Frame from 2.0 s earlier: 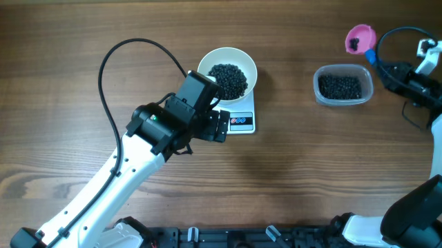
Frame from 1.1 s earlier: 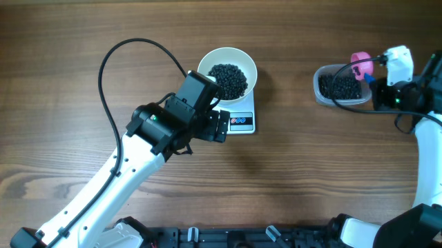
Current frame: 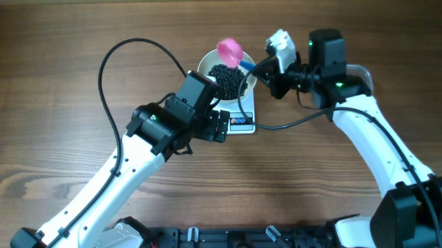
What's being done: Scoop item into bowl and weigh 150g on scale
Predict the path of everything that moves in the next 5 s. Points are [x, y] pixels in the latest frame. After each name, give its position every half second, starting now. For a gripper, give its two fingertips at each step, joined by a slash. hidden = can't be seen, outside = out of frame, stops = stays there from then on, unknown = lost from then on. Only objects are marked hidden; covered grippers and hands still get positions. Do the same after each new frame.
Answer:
pink scoop with blue handle: [236, 56] [239, 67] [234, 70] [235, 65] [236, 59] [268, 53] [320, 47] [341, 57] [354, 70] [347, 60] [261, 46]
right gripper: [252, 71]/[255, 68] [251, 79]/[253, 75] [247, 83]/[250, 80] [249, 78]/[251, 74] [250, 72]/[253, 69] [280, 68]/[283, 65] [329, 65]/[332, 61] [346, 73]/[349, 69] [355, 83]/[359, 80] [354, 77]/[358, 74] [277, 64]/[280, 61]

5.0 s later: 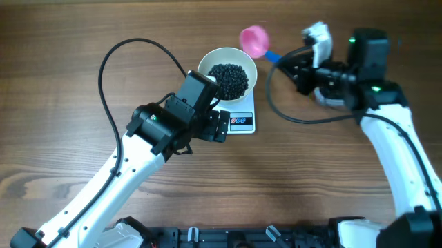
pink scoop with blue handle: [261, 46] [247, 49] [304, 66] [359, 82] [356, 88] [354, 94] stops
right gripper: [277, 64]/[280, 61] [260, 64]/[263, 61] [312, 80]/[315, 76] [361, 96]/[365, 93] [357, 104]/[364, 101] [354, 112]/[363, 109] [353, 112]/[363, 109] [343, 96]/[366, 98] [338, 98]/[368, 96] [335, 96]/[371, 92] [337, 82]/[378, 80]

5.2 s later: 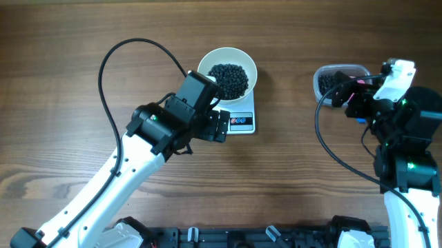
right gripper: [338, 74]/[381, 73] [349, 79]/[391, 76] [342, 84]/[382, 73] [342, 84]/[382, 73] [342, 84]/[382, 73] [342, 84]/[382, 73] [342, 83]/[382, 73] [348, 82]/[385, 75] [368, 91]/[391, 91] [373, 106]/[385, 103] [356, 110]/[367, 115]

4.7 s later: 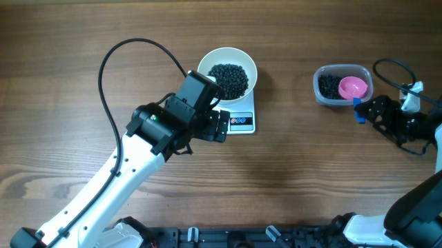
pink scoop with blue handle: [354, 94] [354, 94] [356, 93] [359, 82] [327, 54] [271, 36] [281, 40] [283, 70] [269, 75] [252, 72] [235, 69]
right gripper: [356, 108]/[369, 116] [357, 111]/[365, 115] [354, 112]/[361, 112] [356, 105]/[362, 102] [329, 83]/[335, 79] [280, 67]/[286, 62] [286, 69]/[292, 66] [289, 71]/[294, 66] [276, 69]/[281, 64] [260, 67]/[264, 62] [243, 65]/[247, 60]

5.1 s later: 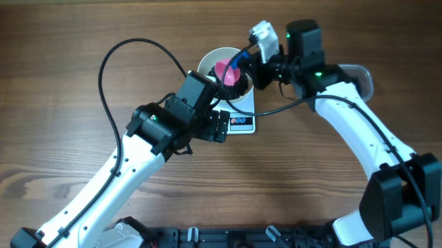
pink scoop with blue handle: [231, 69] [235, 62] [234, 65] [238, 61] [239, 52] [242, 45] [304, 24] [349, 59] [357, 78] [360, 84] [360, 85]
right gripper: [240, 64]/[244, 59] [238, 61]/[242, 56] [237, 62]/[241, 57] [242, 58]/[246, 53] [246, 49]/[250, 44] [250, 43]/[255, 38] [316, 25]/[320, 21] [360, 57]/[364, 52] [366, 72]/[369, 68] [359, 78]/[365, 71] [354, 87]/[363, 76]

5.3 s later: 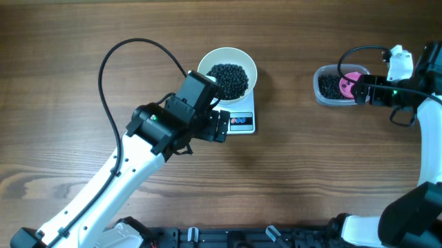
right gripper: [354, 93]/[363, 80] [352, 94]/[376, 90] [357, 101]/[390, 102] [339, 103]/[385, 96] [319, 121]/[363, 113] [317, 125]/[359, 120] [317, 126]/[359, 123] [321, 125]/[364, 123] stops

